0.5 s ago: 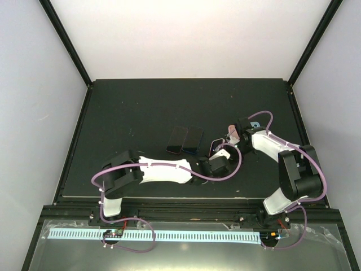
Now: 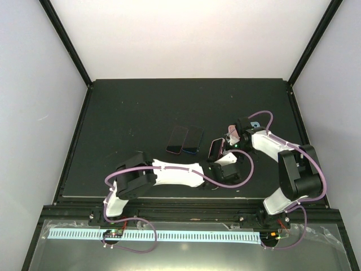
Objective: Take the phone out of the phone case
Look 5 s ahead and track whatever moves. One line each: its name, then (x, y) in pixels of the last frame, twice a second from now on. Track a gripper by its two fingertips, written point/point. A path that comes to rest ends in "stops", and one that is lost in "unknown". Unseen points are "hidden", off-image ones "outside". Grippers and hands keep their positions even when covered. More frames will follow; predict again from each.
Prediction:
black phone with magenta edge: (216, 149) (209, 145) (202, 140) (174, 127) (165, 134) (163, 135) (161, 137) hidden (161, 137) stops
cream phone case: (217, 149) (220, 144) (223, 139) (219, 132) (220, 130) (221, 130) (221, 130) (221, 131) (217, 140) (219, 141) (220, 140)
left gripper: (211, 159)/(215, 159) (204, 154)/(208, 154) (197, 149)/(200, 150) (170, 136)/(173, 137) (164, 141)/(168, 141) (164, 141)/(168, 140) (163, 141)/(170, 137) (159, 132)/(171, 135) (158, 129)/(167, 135) stops

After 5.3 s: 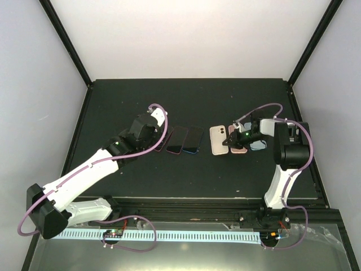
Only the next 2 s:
left gripper: (158, 128)/(168, 134) (158, 128)/(168, 134) (152, 125)/(163, 130) (141, 115)/(154, 117) (142, 116)/(153, 119)
right gripper: (222, 143)/(225, 145) (230, 136)/(232, 141) (237, 127)/(245, 142) (252, 117)/(253, 137) (254, 117)/(254, 138)

